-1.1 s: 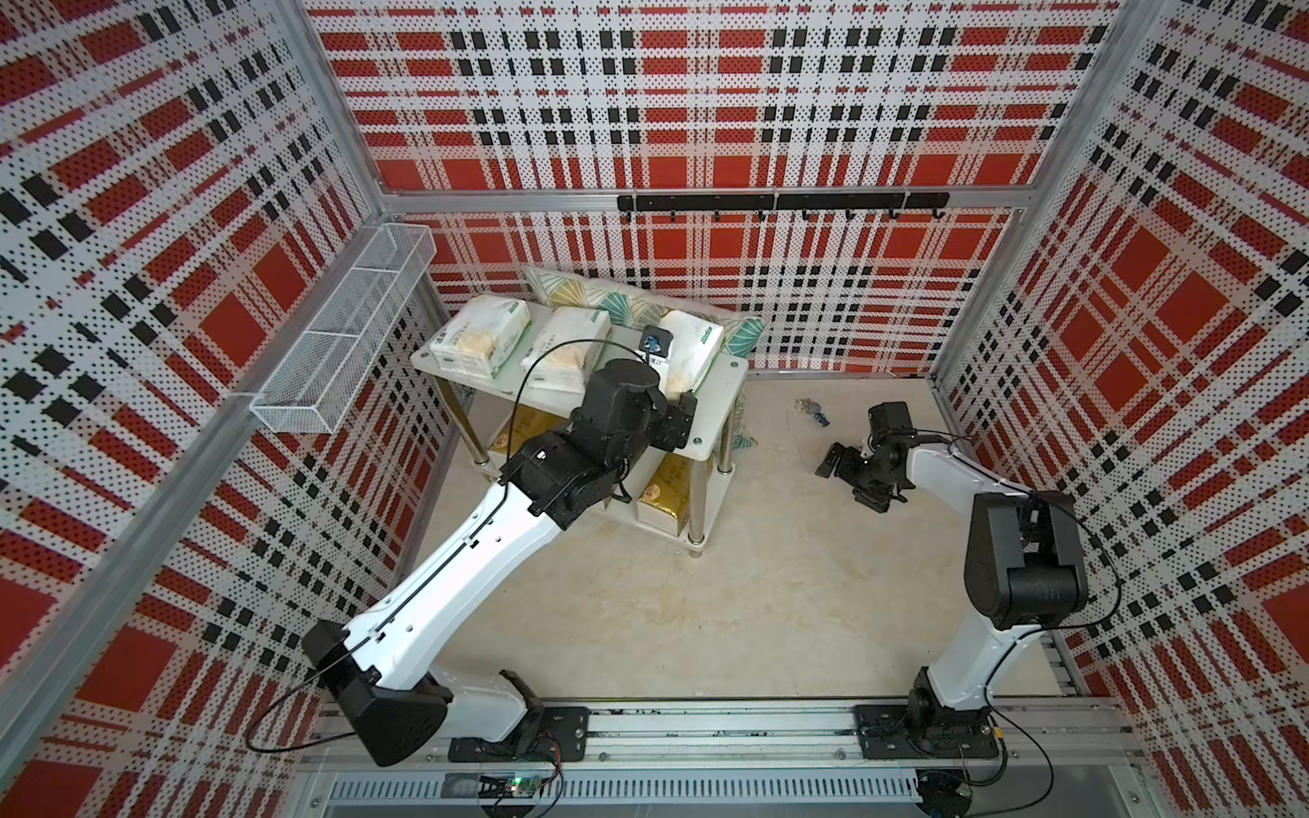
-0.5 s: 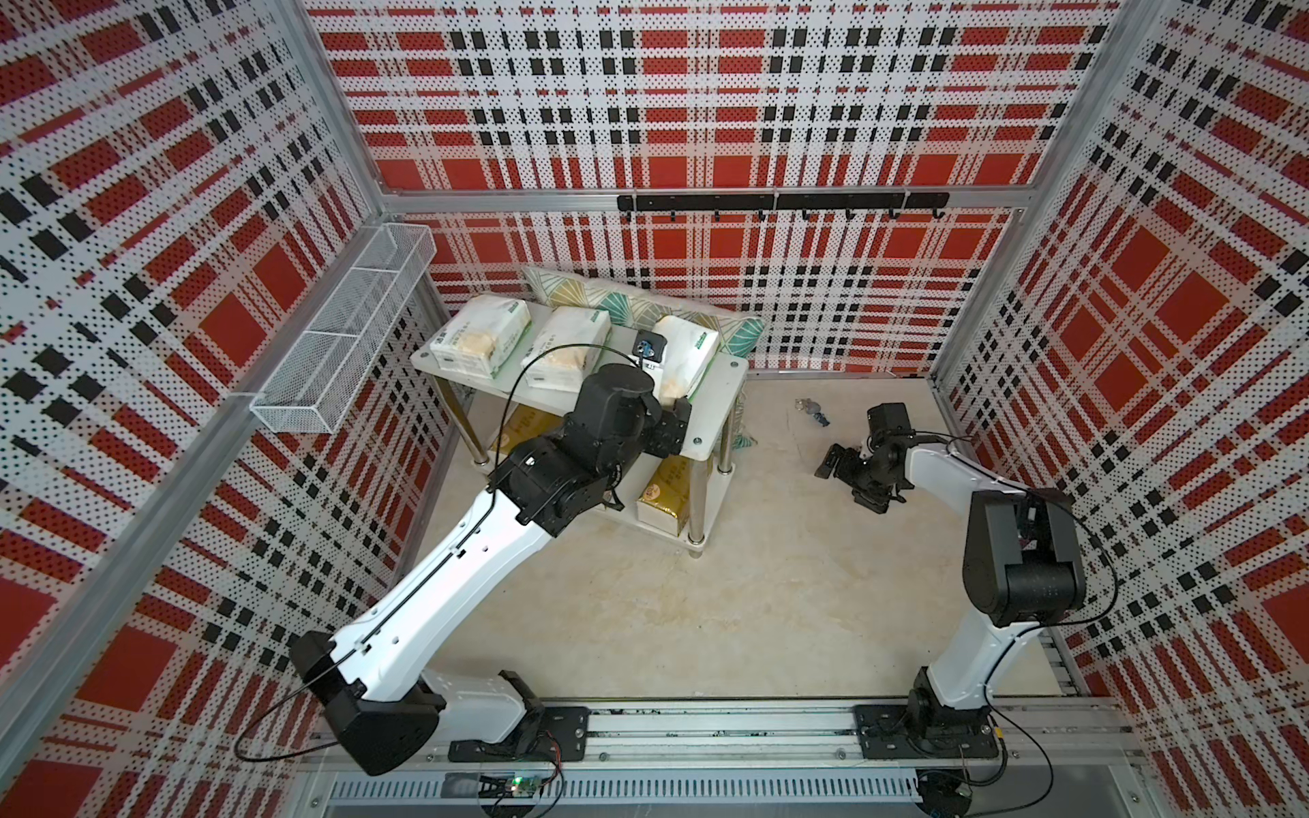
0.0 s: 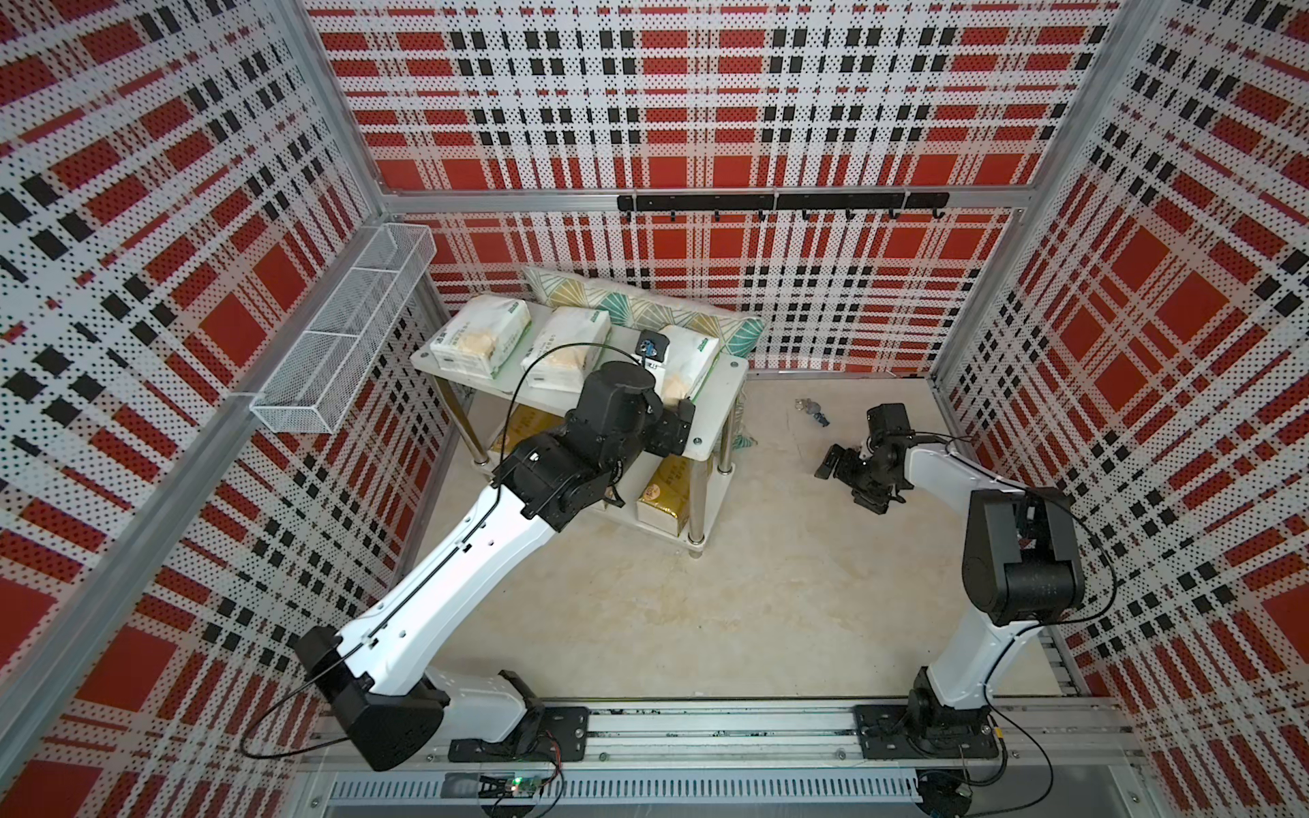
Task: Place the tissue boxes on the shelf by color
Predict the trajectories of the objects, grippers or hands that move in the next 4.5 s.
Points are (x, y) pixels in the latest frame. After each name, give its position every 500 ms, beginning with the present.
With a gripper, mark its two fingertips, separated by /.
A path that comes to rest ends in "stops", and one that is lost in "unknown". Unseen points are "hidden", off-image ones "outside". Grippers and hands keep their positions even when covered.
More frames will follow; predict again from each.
robot's left gripper: (635, 388)/(688, 406) (630, 386)/(692, 405) (627, 373)/(691, 392) (592, 355)/(662, 367) (537, 396)/(609, 400) (534, 485)/(593, 476) (502, 497)/(555, 476) (487, 510)/(538, 488) (492, 489)/(543, 474) (496, 483)/(548, 471)
robot's right gripper: (817, 474)/(856, 500) (817, 474)/(856, 500) (817, 474)/(856, 500) (817, 474)/(856, 500) (817, 474)/(857, 498) (823, 458)/(866, 477) (840, 457)/(890, 467) (865, 478)/(919, 486) (860, 476)/(914, 481) (858, 475)/(910, 479)

